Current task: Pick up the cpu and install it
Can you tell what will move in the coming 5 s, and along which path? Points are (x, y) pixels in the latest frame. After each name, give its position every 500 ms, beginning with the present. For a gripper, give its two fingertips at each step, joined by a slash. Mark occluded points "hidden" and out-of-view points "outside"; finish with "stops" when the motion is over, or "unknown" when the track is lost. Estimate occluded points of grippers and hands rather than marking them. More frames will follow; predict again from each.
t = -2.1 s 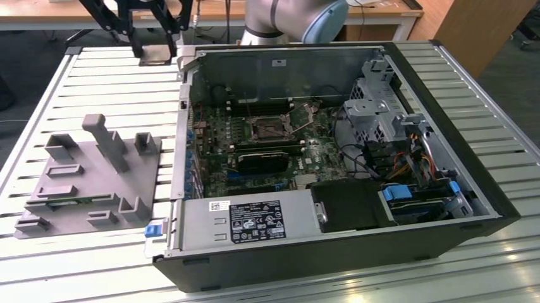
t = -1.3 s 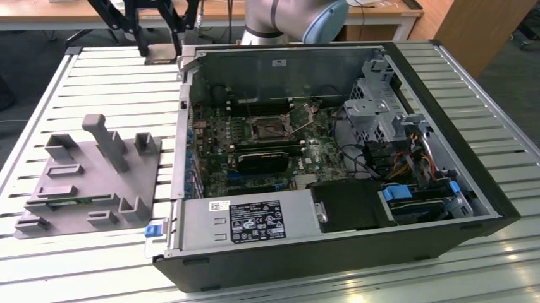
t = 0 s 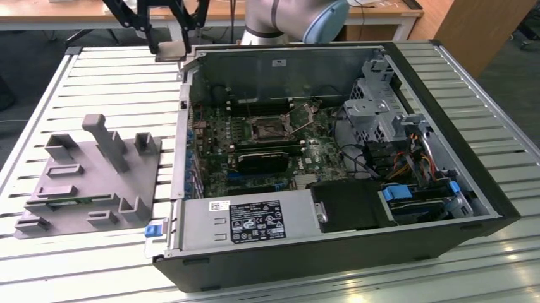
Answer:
square silver CPU: (171, 51) (177, 50) (184, 49) (194, 48) (206, 47) (217, 47) (227, 47) (236, 47) (245, 47) (254, 47) (262, 47)
gripper: (188, 61)/(160, 62) (194, 59)/(165, 60) (199, 58)/(171, 59) (209, 57)/(181, 58) (221, 57)/(194, 58) (232, 56)/(205, 57) (242, 56)/(215, 56) (250, 56)/(223, 57) (259, 56)/(232, 57) (267, 55)/(241, 56) (274, 55)/(248, 56)

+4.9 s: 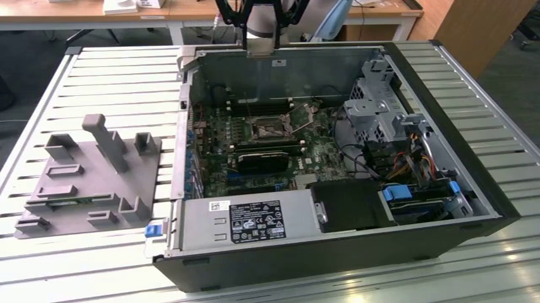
square silver CPU: (261, 47) (265, 47) (269, 47) stops
gripper: (273, 55)/(247, 56) (278, 55)/(252, 56) (281, 55)/(255, 56) (283, 55)/(257, 56) (283, 55)/(257, 56) (284, 56)/(258, 55) (284, 57)/(258, 55) stops

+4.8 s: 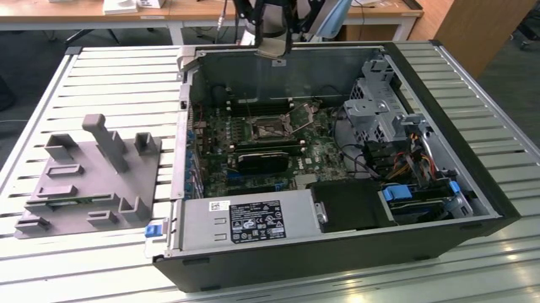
gripper: (286, 59)/(261, 54) (286, 60)/(262, 53) (286, 61)/(263, 53) (286, 62)/(264, 53) (286, 63)/(265, 53) (286, 64)/(266, 53) (286, 65)/(267, 53) (286, 66)/(268, 53) stops

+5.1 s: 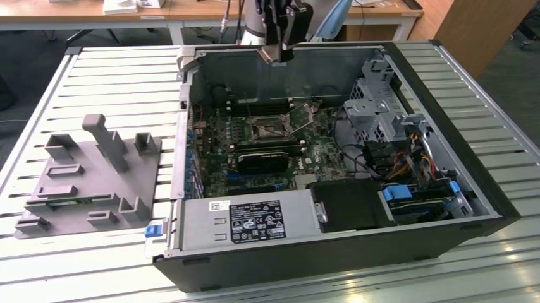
square silver CPU: (276, 53) (276, 54) (276, 55) (277, 56) (277, 57) (278, 58) (278, 61) (278, 65) (277, 68) (276, 71) (276, 73)
gripper: (284, 69)/(273, 55) (283, 71)/(274, 56) (282, 72)/(275, 57) (281, 74)/(276, 58) (280, 75)/(277, 59) (280, 76)/(278, 60) (280, 79)/(277, 63) (280, 82)/(276, 67) (280, 86)/(275, 70) stops

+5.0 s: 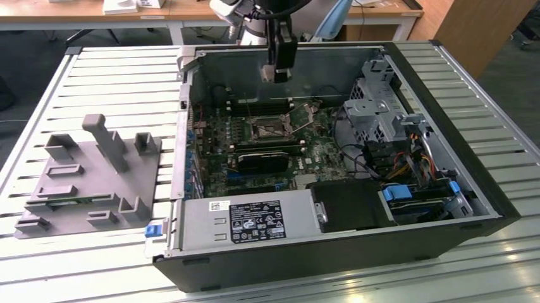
square silver CPU: (276, 73) (275, 76) (275, 80) (275, 84) (275, 85) (275, 86) stops
gripper: (280, 90)/(275, 74) (280, 92)/(274, 77) (280, 96)/(273, 81) (279, 99)/(274, 84) (279, 101)/(274, 86) (279, 102)/(274, 87) stops

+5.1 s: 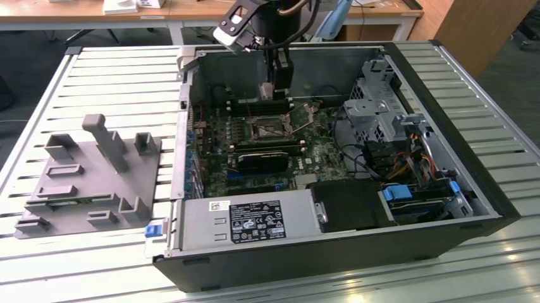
square silver CPU: (275, 90) (275, 91) (275, 92) (274, 93) (274, 94) (274, 96) (274, 98) (273, 101) (273, 104) stops
gripper: (278, 106)/(273, 91) (278, 105)/(273, 90) (278, 106)/(273, 91) (277, 107)/(273, 92) (277, 109)/(273, 94) (277, 111)/(273, 96) (276, 112)/(272, 97) (276, 115)/(272, 100) (276, 119)/(272, 104) stops

